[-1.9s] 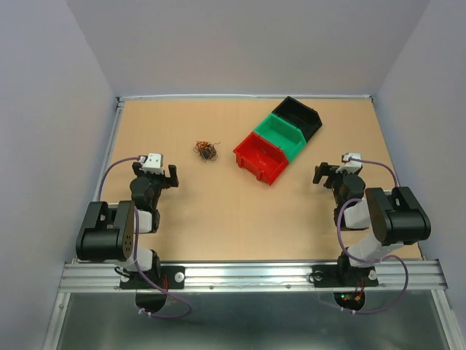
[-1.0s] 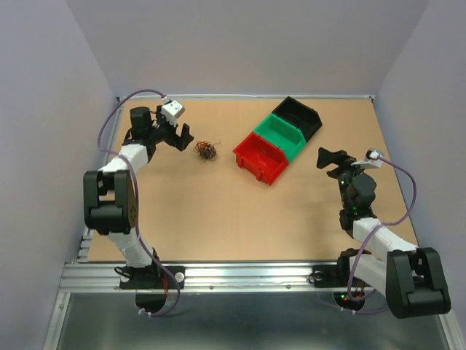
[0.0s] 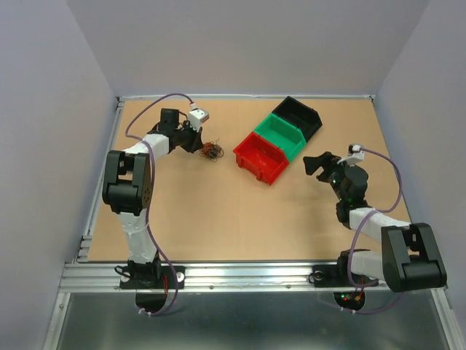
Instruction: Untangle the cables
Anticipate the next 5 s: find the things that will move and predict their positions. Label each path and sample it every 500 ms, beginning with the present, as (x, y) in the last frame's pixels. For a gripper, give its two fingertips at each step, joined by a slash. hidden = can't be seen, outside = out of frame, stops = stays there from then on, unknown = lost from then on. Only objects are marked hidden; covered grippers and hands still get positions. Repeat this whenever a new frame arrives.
tangle of thin orange and dark cables: (212, 150) (216, 174) (218, 188) (218, 185) (231, 175) (262, 168) (270, 177) (251, 195) (233, 191) (225, 188) (231, 186)
robot's left gripper: (203, 146)/(203, 146) (212, 164)/(212, 164) (214, 179)/(214, 179) (210, 172)/(210, 172) (173, 146)/(173, 146) (171, 143)/(171, 143) (151, 136)/(152, 137) (157, 134)/(176, 151) (181, 149)/(197, 172) (208, 163)/(218, 189) (224, 180)/(224, 182)
robot's right gripper: (303, 157)/(318, 161) (248, 172)/(258, 164) (218, 188)/(227, 177) (220, 179)/(220, 179) (241, 169)/(241, 169) (273, 164)/(273, 164) (296, 166)/(296, 166) (255, 185)/(255, 185) (238, 176)/(238, 176) (228, 169)/(228, 169) (226, 168)/(226, 168)

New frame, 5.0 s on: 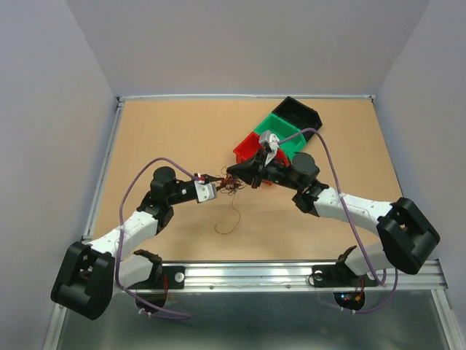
tangle of thin orange and dark cables: (232, 186) (229, 185) (224, 185) (220, 182) (222, 171) (224, 160) (231, 156) (239, 161) (230, 168) (222, 175) (216, 179)
robot's left gripper: (224, 179)/(225, 183) (222, 181)/(222, 181) (221, 189)/(221, 189) (201, 164)/(201, 164) (144, 143)/(144, 143) (116, 141)/(116, 141) (112, 142)/(112, 142) (106, 143)/(106, 143) (143, 134)/(156, 137) (168, 135)/(187, 153) (199, 156)/(207, 182)
robot's right gripper: (226, 169)/(226, 169) (231, 189)/(237, 175) (229, 199)/(233, 188) (232, 175)/(232, 175) (297, 159)/(297, 159) (344, 162)/(344, 162) (352, 165)/(352, 165) (375, 174)/(375, 174) (302, 152)/(302, 152) (251, 159)/(251, 159) (226, 170)/(226, 170)

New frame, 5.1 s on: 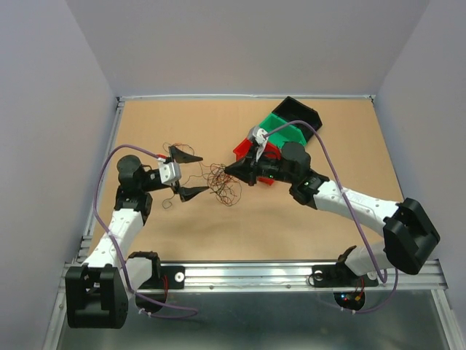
tangle of thin orange and dark cables: (214, 180) (212, 179) (209, 179) (208, 179) (208, 180) (211, 180) (213, 179) (207, 169) (201, 164) (215, 184) (217, 190)
robot's left gripper: (202, 159)/(209, 185) (211, 173)/(211, 173) (209, 172)/(209, 172) (207, 169)/(207, 169) (208, 169)/(208, 169) (208, 169)/(208, 169) (199, 157)/(199, 157) (161, 141)/(161, 141) (129, 88)/(129, 88) (138, 75)/(138, 75) (203, 107)/(203, 107)
robot's right gripper: (223, 171)/(223, 171) (217, 171)/(218, 169) (214, 178)/(220, 165) (216, 173)/(218, 168) (217, 171)/(222, 161) (216, 166)/(216, 166) (251, 156)/(251, 156) (302, 155)/(302, 155) (279, 166)/(279, 166) (245, 204)/(254, 189) (246, 178)/(260, 163)

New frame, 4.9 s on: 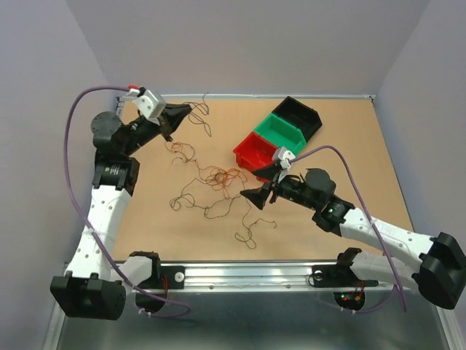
tangle of thin orange and dark cables: (217, 190) (217, 190) (217, 190) (217, 190) (217, 190) (217, 190) (217, 190) (217, 190) (217, 188) (230, 192) (237, 196)
robot's left gripper: (189, 105)/(189, 105) (235, 108)/(235, 108) (260, 108)/(260, 108) (273, 115)/(273, 115) (270, 118)/(275, 128) (247, 106)/(257, 126) (213, 136)/(230, 154) (207, 139)/(226, 155) (207, 138)/(226, 153) (206, 138)/(225, 154) (190, 132)/(209, 146)
robot's right gripper: (239, 191)/(250, 173) (286, 151)/(305, 151) (306, 150)/(325, 154) (307, 152)/(326, 157) (305, 153)/(324, 157) (259, 175)/(278, 168) (239, 202)/(256, 193) (237, 213)/(253, 205) (250, 210)/(250, 210) (245, 172)/(245, 172) (236, 146)/(236, 146)

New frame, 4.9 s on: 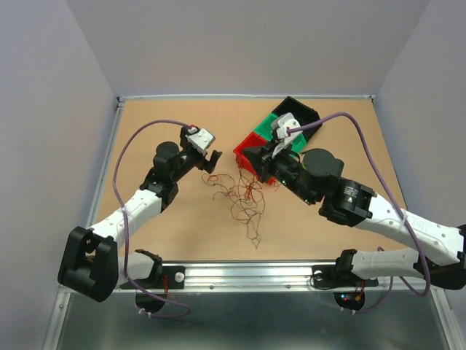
tangle of thin orange and dark cables: (242, 197) (223, 192) (224, 204) (223, 205) (221, 203) (221, 197) (213, 181) (196, 166) (187, 165) stops
robot's left gripper: (202, 135)/(221, 151) (198, 140)/(212, 163) (213, 162)/(215, 188) (217, 168)/(216, 194) (232, 180)/(229, 206) (234, 185)/(234, 188) (214, 157)/(214, 157) (184, 139)/(184, 139) (185, 136)/(185, 136) stops
robot's right gripper: (241, 149)/(241, 149) (230, 148)/(230, 148) (227, 148)/(227, 148) (228, 143)/(228, 143) (223, 105)/(223, 105) (248, 72)/(248, 72) (317, 37)/(317, 37) (375, 34)/(375, 34) (298, 43)/(298, 43) (299, 58)/(299, 58) (284, 66)/(284, 66)

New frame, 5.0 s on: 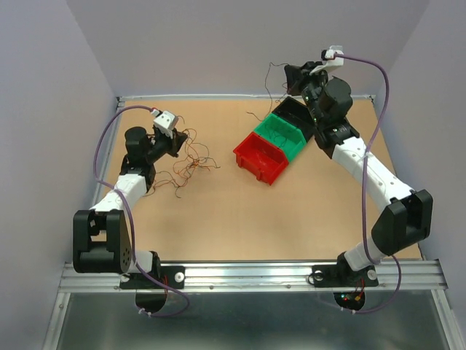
tangle of thin orange and dark cables: (187, 165) (187, 165) (187, 165) (187, 165) (187, 165) (187, 165) (189, 165) (193, 166) (195, 167) (197, 169) (213, 179)
robot's left gripper: (187, 135)/(187, 135) (187, 135)/(187, 135) (187, 135)/(187, 135) (187, 134)/(187, 134) (187, 134)/(187, 134) (187, 134)/(187, 134) (189, 135)/(189, 135) (194, 136)/(194, 136) (198, 142)/(198, 142) (199, 143)/(199, 143) (187, 132)/(200, 142)
robot's right gripper: (284, 66)/(284, 66) (265, 90)/(265, 90) (265, 111)/(265, 111) (267, 112)/(267, 112) (252, 132)/(252, 132) (256, 148)/(256, 148) (254, 162)/(254, 162) (248, 145)/(261, 139) (219, 183)/(224, 165) (214, 173)/(214, 173) (227, 145)/(227, 145)

